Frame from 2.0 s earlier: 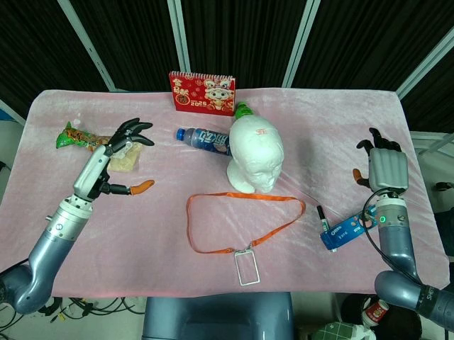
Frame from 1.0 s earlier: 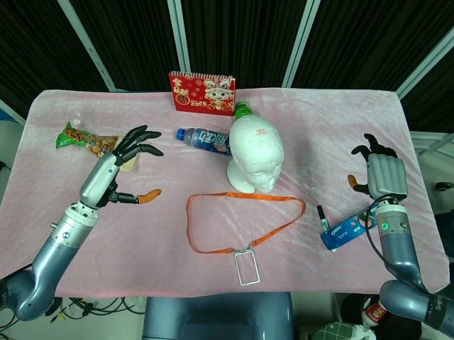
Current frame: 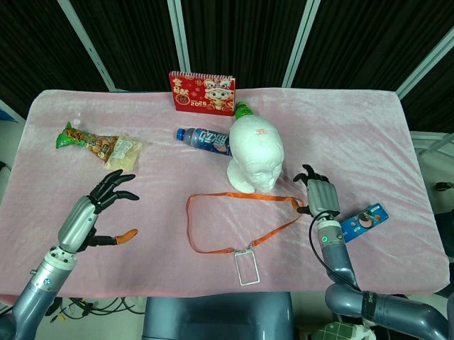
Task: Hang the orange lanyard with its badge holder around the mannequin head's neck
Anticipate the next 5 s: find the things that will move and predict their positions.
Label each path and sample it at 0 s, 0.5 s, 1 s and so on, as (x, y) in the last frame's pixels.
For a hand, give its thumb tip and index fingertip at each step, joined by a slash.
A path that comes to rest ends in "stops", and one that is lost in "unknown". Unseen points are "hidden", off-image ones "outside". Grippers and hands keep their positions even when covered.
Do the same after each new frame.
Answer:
left robot hand: (138, 230)/(139, 198) (135, 229)/(138, 197) (136, 227)/(139, 197) (137, 226)/(139, 196) (135, 224)/(136, 194) (137, 221)/(138, 191) (157, 195)/(158, 180) (182, 190)/(181, 177) (193, 193)/(191, 182) (197, 196)/(196, 187) (195, 196)/(194, 192)
right robot hand: (293, 199)/(294, 181) (290, 201)/(291, 189) (291, 201)/(292, 193) (290, 199)/(292, 196) (290, 198)/(291, 195) (288, 198)/(289, 197) (286, 199)/(287, 198) (285, 200)/(287, 198) (286, 200)/(287, 198) stops

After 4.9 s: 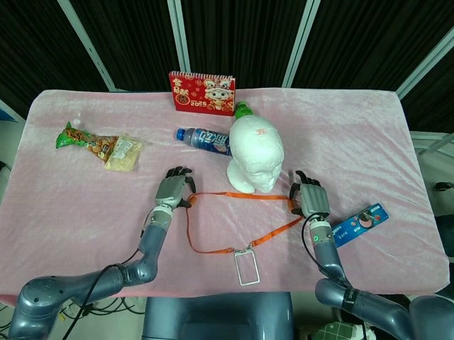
orange lanyard with badge holder: (245, 232) (245, 232) (245, 232) (245, 234) (250, 231) (256, 214) (257, 187) (256, 168) (250, 157) (240, 151) (234, 156)
left robot hand: (195, 196)/(194, 192) (195, 196)/(194, 194) (199, 198)/(199, 195) (205, 202)/(205, 200) (206, 199)/(206, 197) (206, 177)/(206, 175) (206, 161)/(206, 158) (203, 144)/(203, 142) (197, 131)/(196, 129) (184, 124)/(183, 122) (177, 130)/(175, 127)
right robot hand: (289, 200)/(291, 198) (290, 200)/(291, 198) (288, 200)/(289, 199) (292, 200)/(293, 198) (303, 196)/(304, 194) (308, 177)/(309, 174) (307, 149)/(309, 147) (306, 126)/(308, 124) (297, 111)/(299, 109) (287, 107)/(289, 105) (283, 117)/(285, 115)

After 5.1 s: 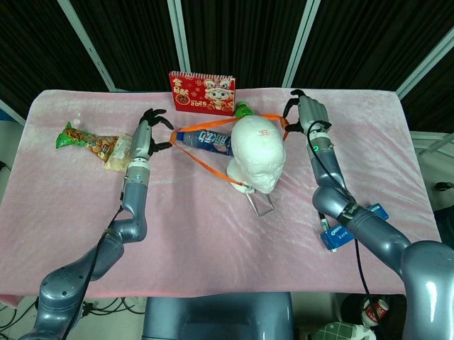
orange lanyard with badge holder: (233, 157) (236, 174) (236, 174) (236, 174) (236, 174) (236, 174) (236, 174) (236, 174) (235, 175) (235, 177) (235, 182)
left robot hand: (175, 131)/(173, 128) (189, 148)/(182, 120) (182, 152)/(177, 119) (126, 187)/(118, 152) (83, 228)/(72, 193) (69, 236)/(54, 201) (62, 233)/(46, 198) (60, 231)/(43, 197) (59, 229)/(41, 195) (56, 226)/(36, 193) (53, 226)/(34, 193)
right robot hand: (282, 119)/(284, 117) (283, 130)/(289, 97) (322, 131)/(330, 101) (375, 169)/(372, 150) (353, 203)/(344, 189) (310, 216)/(301, 203) (282, 214)/(274, 201) (271, 215)/(263, 204) (264, 219)/(258, 210) (261, 222)/(255, 218) (259, 223)/(255, 227)

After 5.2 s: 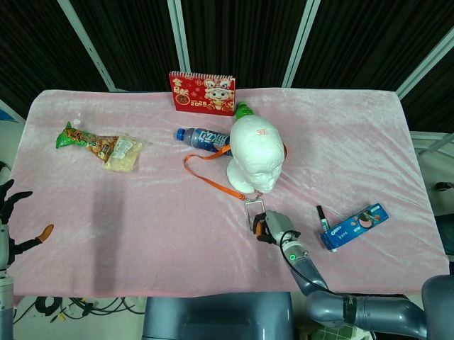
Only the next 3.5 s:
orange lanyard with badge holder: (235, 183) (235, 183) (235, 185) (236, 188) (238, 195) (241, 201) stops
right robot hand: (259, 223)/(255, 231) (267, 225)/(259, 223) (269, 231)/(259, 227) (269, 239)/(259, 235) (272, 252)/(261, 248) (277, 265)/(266, 261) (292, 258)/(284, 244) (312, 239)/(311, 208)

